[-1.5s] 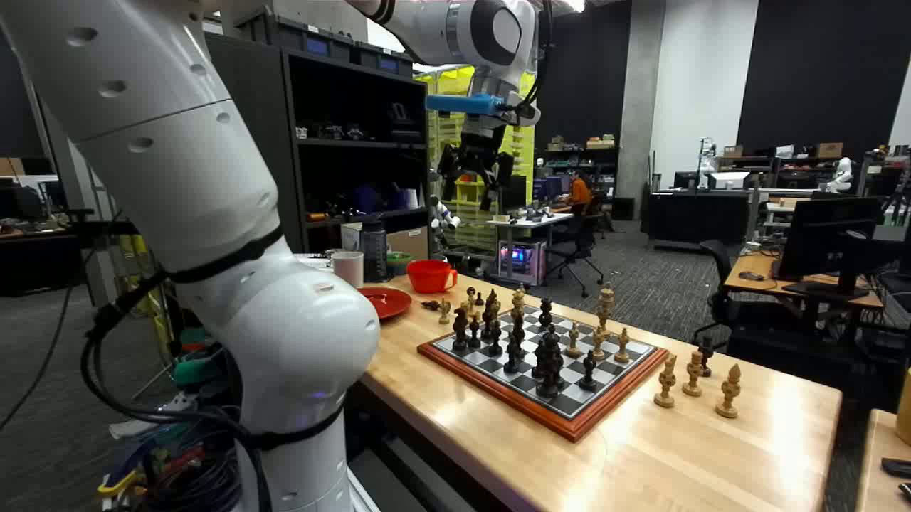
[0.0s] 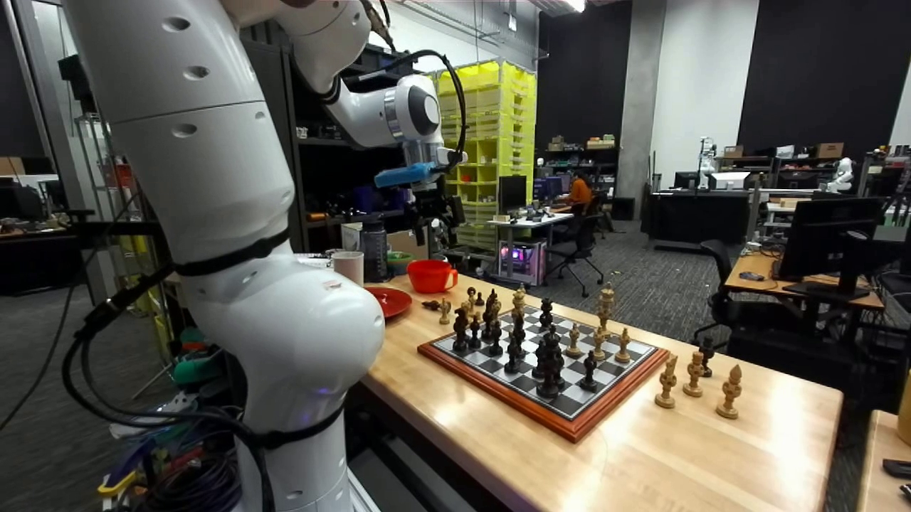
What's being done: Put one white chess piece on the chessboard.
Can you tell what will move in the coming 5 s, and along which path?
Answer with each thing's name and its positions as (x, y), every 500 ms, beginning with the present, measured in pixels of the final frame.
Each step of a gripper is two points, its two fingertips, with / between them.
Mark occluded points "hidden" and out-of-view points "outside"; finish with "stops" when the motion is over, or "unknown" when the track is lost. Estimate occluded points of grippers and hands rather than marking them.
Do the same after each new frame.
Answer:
white wooden chess pawn: (444, 311) (444, 311) (444, 311) (444, 311) (444, 311) (444, 311) (444, 311) (444, 311) (444, 311) (447, 294) (464, 271)
gripper: (454, 245)/(424, 246) (454, 252)/(425, 252) (445, 272)/(416, 274) (446, 287)/(418, 286) (453, 289)/(426, 287) (453, 290)/(426, 288) (456, 296)/(429, 291) (457, 305)/(435, 300) (449, 308)/(441, 306) (451, 295)/(444, 294) (471, 263)/(464, 262)

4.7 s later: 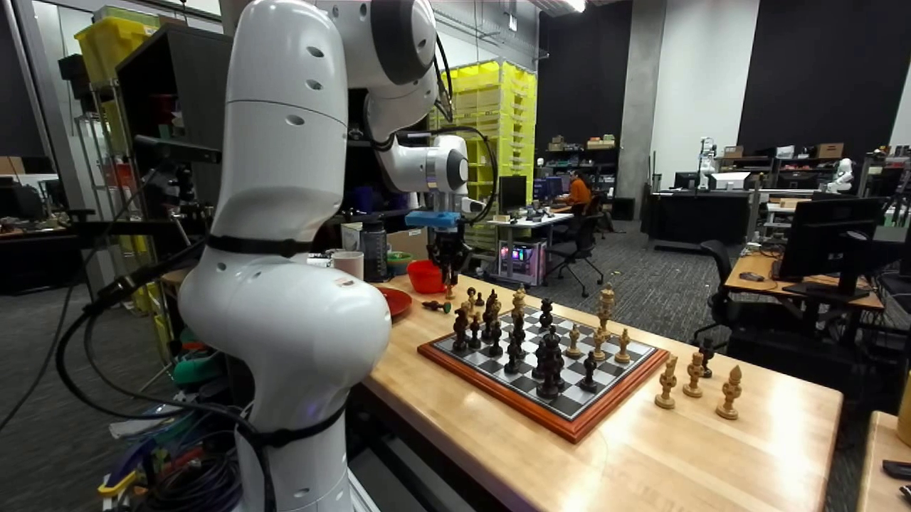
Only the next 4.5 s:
white wooden chess pawn: (448, 286) (472, 266) (495, 258) (520, 257) (564, 267) (568, 278) (564, 293) (564, 306) (568, 316) (569, 320)
gripper: (454, 284)/(447, 283) (480, 257)/(474, 256) (482, 257)/(475, 256) (521, 254)/(515, 252) (565, 265)/(560, 264) (570, 276)/(566, 275) (565, 289)/(561, 288) (568, 303)/(564, 302) (572, 311)/(568, 309) (576, 314)/(570, 311)

